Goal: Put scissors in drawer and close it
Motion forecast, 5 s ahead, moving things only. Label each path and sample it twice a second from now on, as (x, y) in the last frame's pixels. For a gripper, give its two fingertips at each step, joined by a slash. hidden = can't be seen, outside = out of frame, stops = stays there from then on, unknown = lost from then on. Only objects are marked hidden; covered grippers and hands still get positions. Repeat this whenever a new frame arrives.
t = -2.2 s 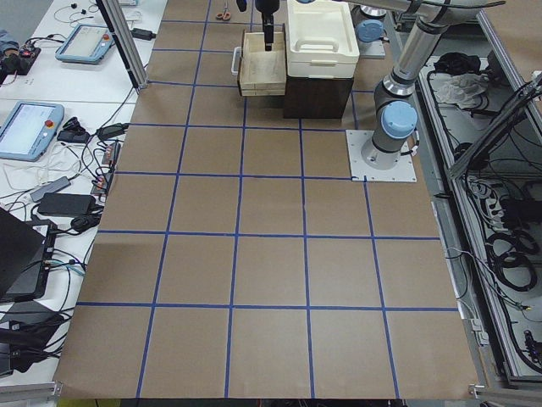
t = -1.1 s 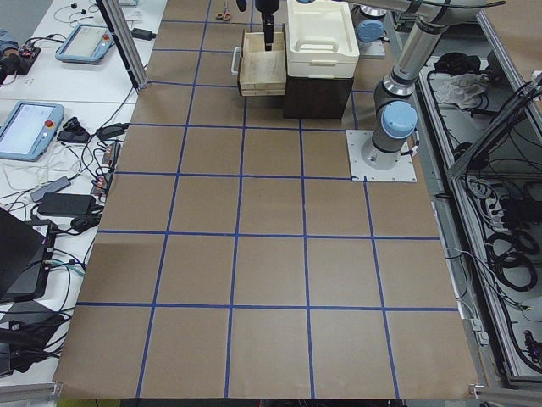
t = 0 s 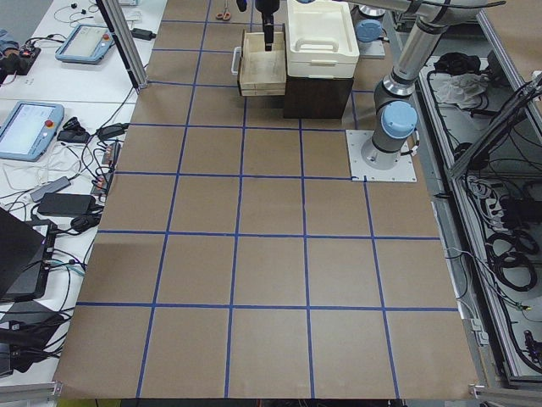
robot's right gripper: outside outside outside outside outside outside (239, 1)/outside (235, 5)/(221, 2) (233, 6)/(219, 3) (234, 10)/(220, 8) (236, 12)/(222, 11)

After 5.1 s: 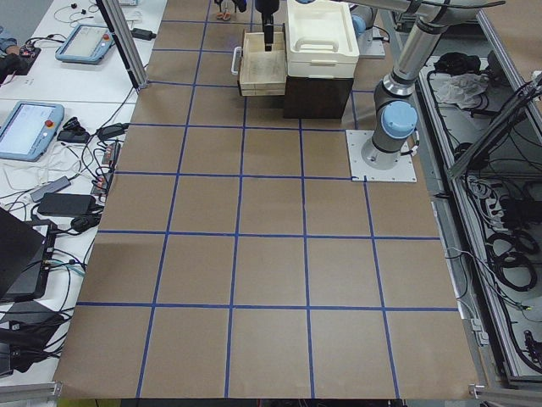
orange-handled scissors: (224, 12) (226, 12) (227, 13) (228, 14) (228, 14) (228, 14) (228, 14) (229, 14) (231, 13) (229, 7) (226, 1)
robot's right gripper: (236, 12)/(223, 11) (233, 12)/(227, 12) (228, 4)/(226, 4) (228, 3)/(225, 3) (235, 6)/(221, 6) (237, 9)/(222, 10) (238, 11)/(224, 12) (238, 12)/(225, 13) (235, 12)/(229, 13) (233, 5)/(227, 5) outside

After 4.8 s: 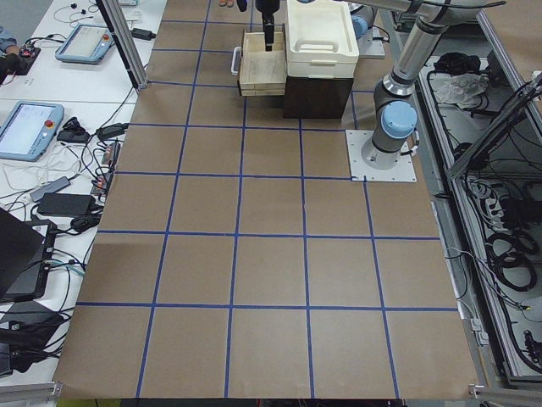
orange-handled scissors: (226, 1) hidden hidden (243, 21) (253, 43) (258, 57) (258, 64) (258, 71) stops
robot's left gripper: (269, 51)/(267, 35) (269, 51)/(267, 35) (269, 51)/(267, 35) (269, 51)/(267, 35) (269, 51)/(267, 35) (269, 51)/(267, 35) (269, 51)/(267, 35) (269, 52)/(267, 35) (256, 54)/(255, 37) (234, 54)/(233, 38) (220, 57)/(219, 42)
robot's right gripper: outside outside outside (250, 24)/(243, 23) (261, 46)/(254, 46) (265, 57)/(257, 57) (265, 57)/(254, 57) (260, 34)/(241, 27) (249, 4)/outside outside outside

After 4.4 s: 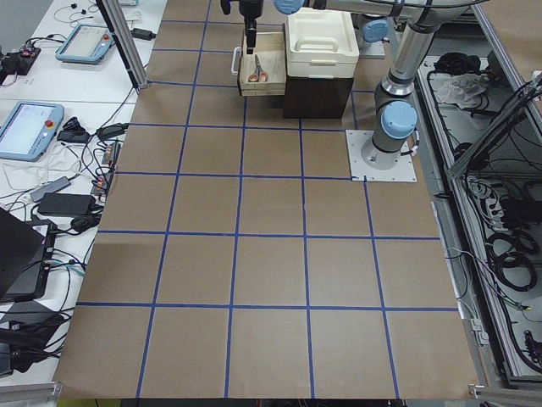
wooden drawer with white handle: (262, 64) (262, 64) (262, 64) (262, 64) (266, 63) (272, 63) (282, 63) (291, 63) (300, 63) stops
robot's left gripper: (237, 54)/(235, 37) (221, 56)/(220, 41) (217, 68)/(218, 54) (221, 75)/(223, 62) (232, 74)/(234, 61) (239, 73)/(241, 60) (251, 73)/(252, 60) (262, 77)/(264, 63) (272, 76)/(272, 63) (276, 76)/(275, 64) (266, 73)/(264, 60)

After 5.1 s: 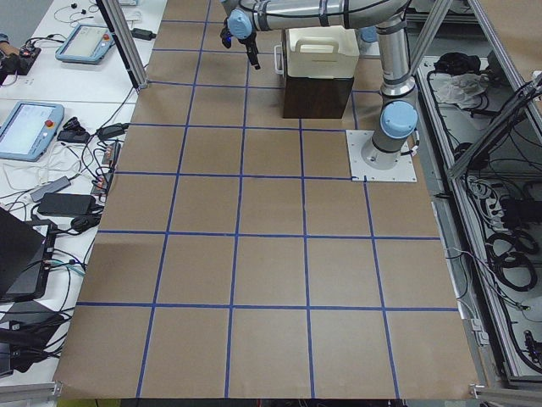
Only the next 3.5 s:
robot's left gripper: (260, 70)/(258, 56) (248, 50)/(248, 35) (254, 44)/(254, 27) (257, 47)/(256, 31) stops

